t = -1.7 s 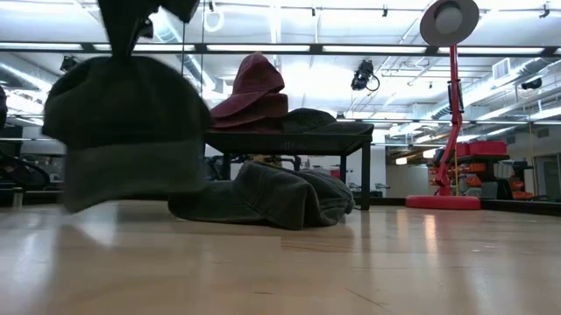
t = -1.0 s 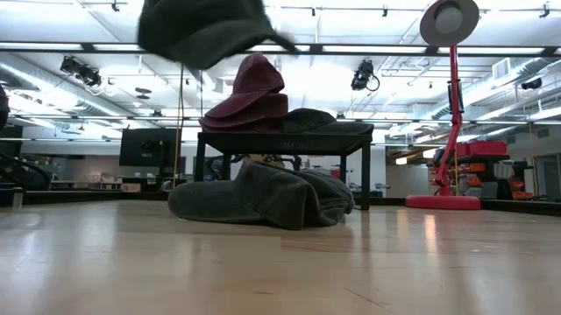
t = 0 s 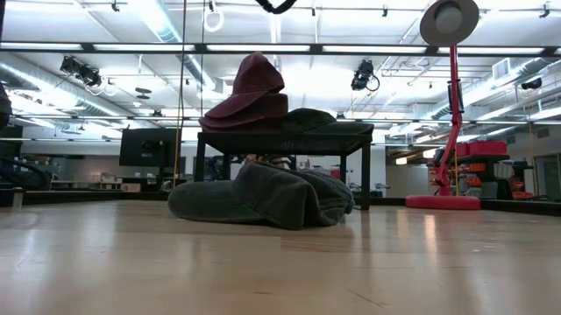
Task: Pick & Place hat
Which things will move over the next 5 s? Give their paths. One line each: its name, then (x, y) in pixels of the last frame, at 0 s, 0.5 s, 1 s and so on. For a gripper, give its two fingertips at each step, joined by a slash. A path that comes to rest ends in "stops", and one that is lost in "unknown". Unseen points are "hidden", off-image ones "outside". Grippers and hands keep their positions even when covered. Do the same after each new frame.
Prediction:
dark green baseball cap: (276, 3) (293, 18) (309, 33) (323, 48) (323, 63) (323, 72) (324, 76) (323, 80) (354, 123) (359, 125) (361, 126)
robot's left gripper: outside outside (319, 2)/outside (311, 21)/(315, 15) (311, 45)/(315, 40) (313, 45)/(317, 40) (309, 51)/(313, 46) (309, 53)/(314, 47) (305, 56)/(318, 42) (316, 44)/(327, 28) outside

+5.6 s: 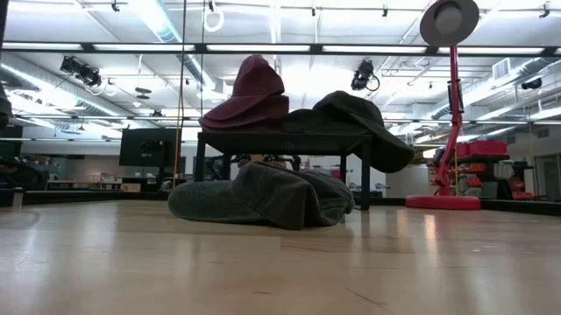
robot's left gripper: outside outside outside (208, 2)/outside (212, 9)/outside (211, 11)/outside stops
robot's right gripper: outside outside (347, 33)/(352, 43) (349, 69)/(352, 75) (352, 85)/(353, 89) (349, 93)/(348, 98) (349, 98)/(348, 104) (349, 101)/(349, 103) (348, 101)/(348, 103) (349, 88)/(348, 89) (350, 82)/(349, 83)

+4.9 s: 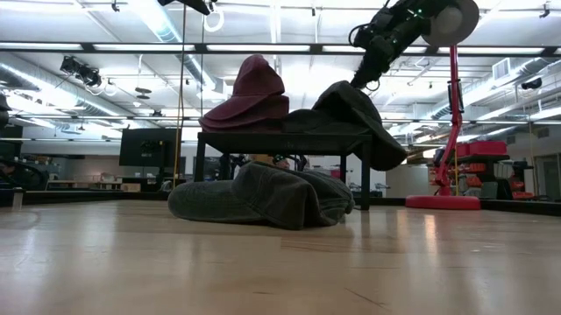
dark green baseball cap: (359, 121) (346, 100) (337, 85) (334, 83) (333, 100) (336, 107) (337, 108) stops
robot's right gripper: (349, 85)/(349, 86) (348, 60)/(347, 61) (339, 45)/(338, 46) (336, 42)/(335, 43) (336, 40)/(334, 44) (334, 38)/(332, 44) (337, 57)/(335, 64) (327, 61)/(326, 67) (326, 72)/(325, 78) (327, 77)/(326, 82) (327, 81)/(326, 83)

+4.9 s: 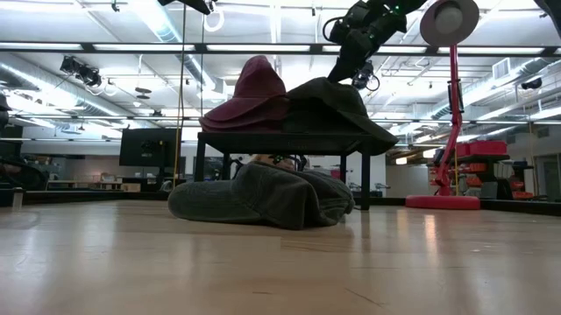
dark green baseball cap: (337, 111) (337, 111) (337, 107) (333, 93) (326, 80) (321, 77) (321, 78) (322, 80) stops
robot's right gripper: (327, 81)/(326, 83) (326, 81)/(326, 83) (329, 73)/(329, 74) (331, 56)/(331, 57) (325, 40)/(325, 41) (321, 35)/(321, 37) (321, 37)/(321, 39) (324, 39)/(324, 45) (328, 34)/(327, 41) (319, 37)/(319, 44) (317, 43)/(317, 50)

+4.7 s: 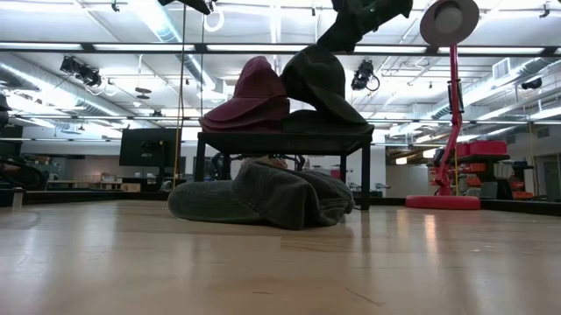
dark green baseball cap: (321, 83) (321, 84) (323, 84) (324, 83) (324, 85) (335, 101) (326, 96) (324, 97) (321, 99) stops
robot's right gripper: (317, 41)/(317, 49) (317, 45)/(317, 50) (319, 50)/(319, 51) (325, 44)/(325, 45) (325, 46)/(325, 48) (321, 60)/(321, 62) (313, 50)/(313, 52) (306, 58)/(306, 59) (299, 60)/(300, 61) (300, 66)/(301, 70) (301, 53)/(304, 64)

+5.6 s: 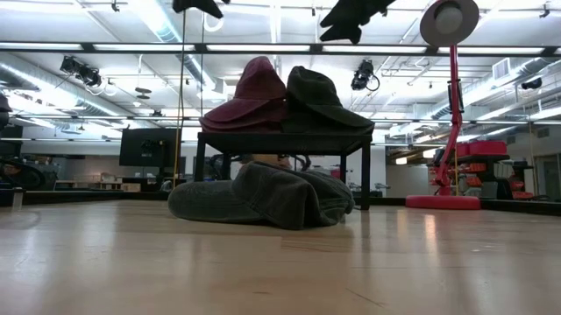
dark green baseball cap: (263, 198) (263, 198) (263, 198) (263, 198) (263, 198) (263, 198) (263, 198) (263, 198) (267, 198) (273, 198) (279, 198)
robot's left gripper: (222, 16)/(228, 2) (237, 30)/(241, 15) (233, 36)/(238, 20) (207, 88)/(213, 71) (173, 141)/(179, 126) (167, 178)/(178, 159) (173, 185)/(186, 168) (180, 182)/(194, 162) (189, 186)/(203, 166) (191, 187)/(204, 165) (199, 174)/(201, 170)
robot's right gripper: (321, 26)/(320, 39) (332, 21)/(332, 35) (347, 15)/(345, 32) (348, 7)/(347, 26) outside/(354, 16) outside/(357, 13) outside/(355, 12) outside/(350, 9) outside/(346, 6) stops

